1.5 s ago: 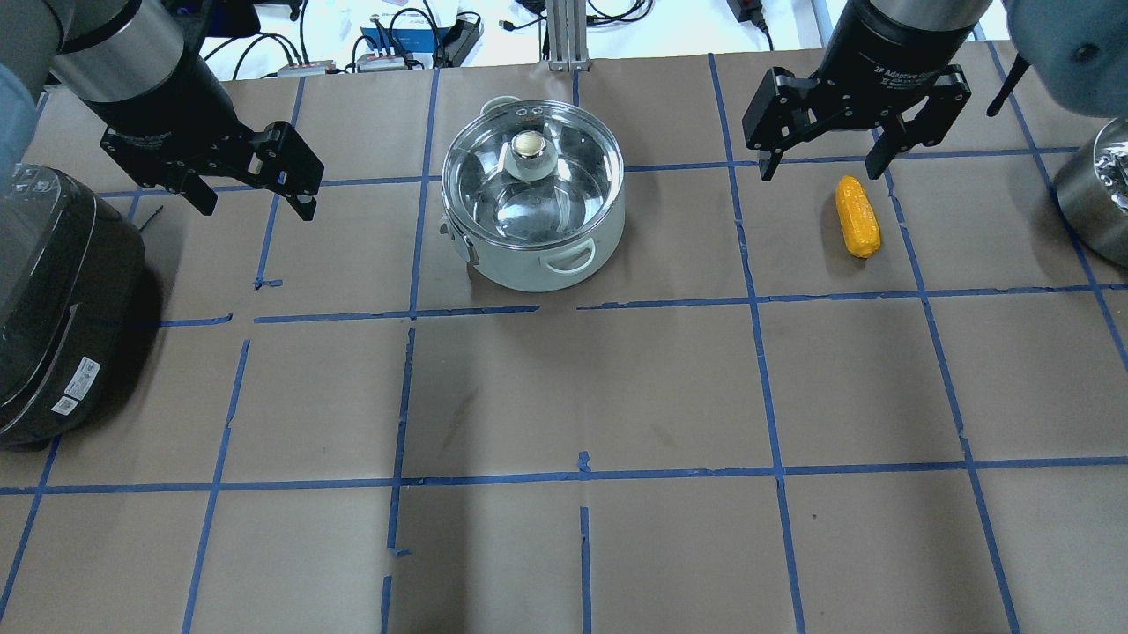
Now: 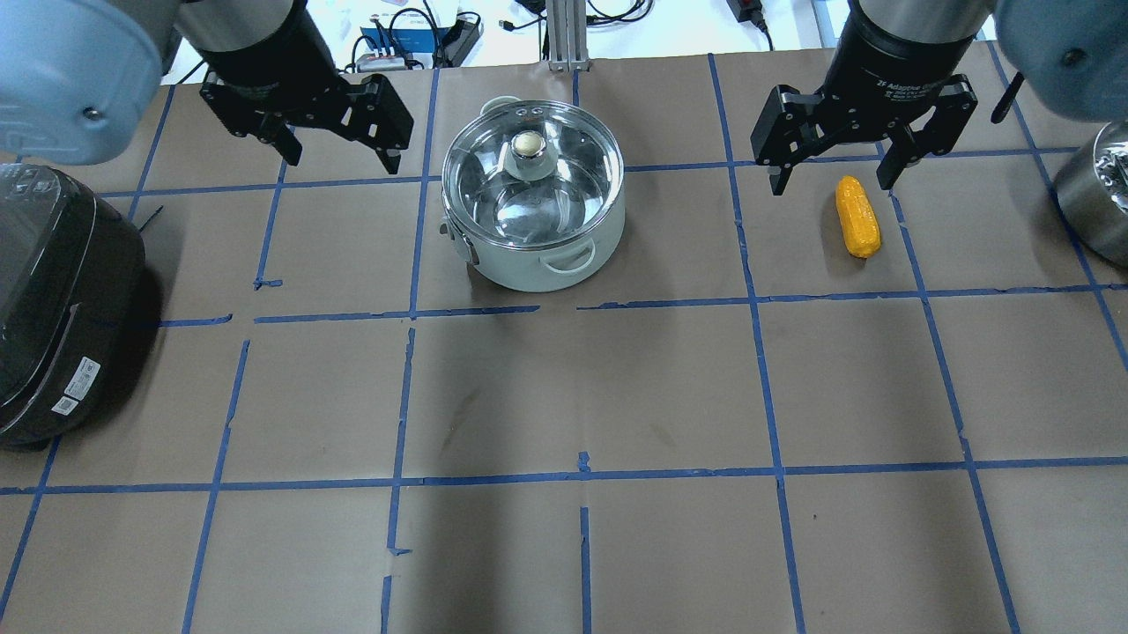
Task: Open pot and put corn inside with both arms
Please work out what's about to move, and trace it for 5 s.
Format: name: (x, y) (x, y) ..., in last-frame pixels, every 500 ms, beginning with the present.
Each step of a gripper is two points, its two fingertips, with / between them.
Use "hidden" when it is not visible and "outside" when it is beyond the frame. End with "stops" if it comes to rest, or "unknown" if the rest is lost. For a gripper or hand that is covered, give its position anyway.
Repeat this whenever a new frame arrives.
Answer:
glass pot lid: (532, 171) (532, 171) (532, 171) (532, 171) (535, 172) (535, 170) (524, 156) (441, 139) (311, 133) (298, 168) (309, 206)
yellow corn cob: (857, 217) (857, 217) (857, 217) (857, 217) (857, 217) (859, 212) (869, 192) (817, 126) (634, 109) (568, 138) (533, 173)
robot's left gripper: (305, 158)/(394, 165) (406, 113)/(487, 118) (448, 117)/(519, 118) (483, 139)/(550, 134) (501, 150)/(568, 145) (519, 154)/(555, 152) (507, 135)/(545, 133) (409, 108)/(453, 108) (271, 98)/(315, 99) (273, 141)/(309, 142) (284, 187)/(315, 188)
robot's right gripper: (779, 187)/(877, 182) (790, 177)/(888, 173) (821, 116)/(911, 113) (832, 129)/(906, 126) (836, 196)/(897, 194) (832, 222)/(886, 220) (848, 203)/(875, 202) (805, 104)/(835, 100) (618, 96)/(648, 98) (525, 139)/(554, 142) (523, 173)/(551, 173)

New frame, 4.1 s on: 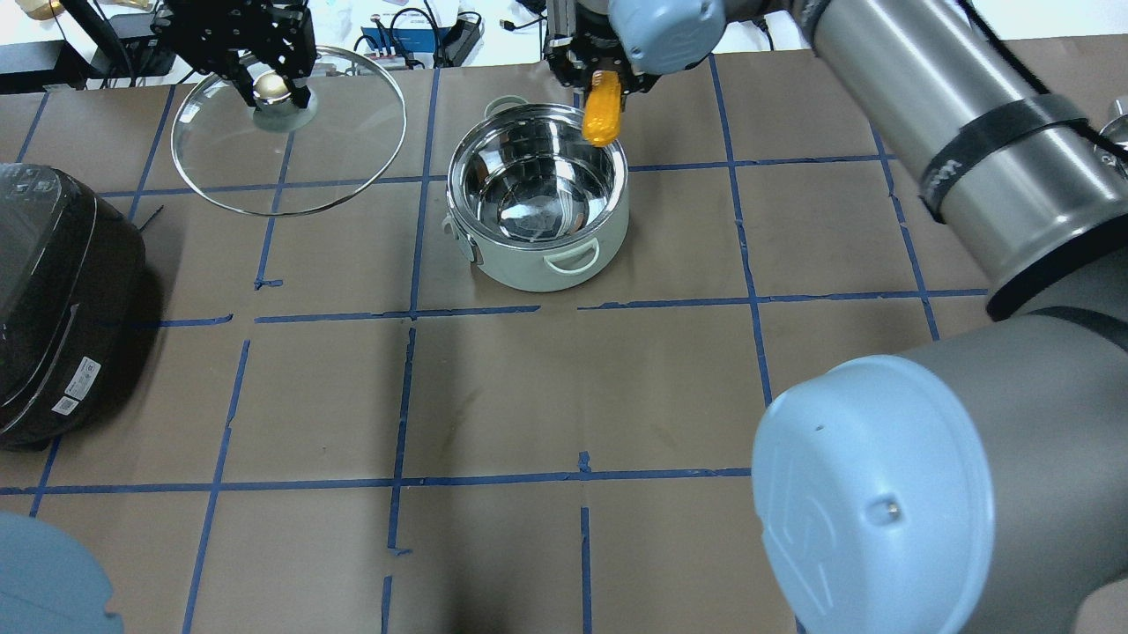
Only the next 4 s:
glass pot lid: (289, 132) (299, 175) (312, 209) (330, 223) (339, 230) stops
yellow corn cob: (603, 106) (561, 144) (535, 175) (542, 189) stops
robot's left gripper: (260, 103)/(303, 104) (276, 150)/(311, 151) (288, 192)/(319, 192) (309, 206)/(337, 206) (304, 205)/(340, 206) (239, 173)/(302, 172) (196, 169)/(277, 170) (220, 169)/(303, 173) (216, 170)/(299, 173)
robot's right gripper: (589, 104)/(619, 106) (521, 145)/(550, 148) (525, 178)/(552, 178) (517, 185)/(566, 184) (526, 147)/(597, 142) (660, 168)/(748, 159) (737, 236)/(831, 228) (759, 211)/(857, 204) (759, 195)/(857, 187)

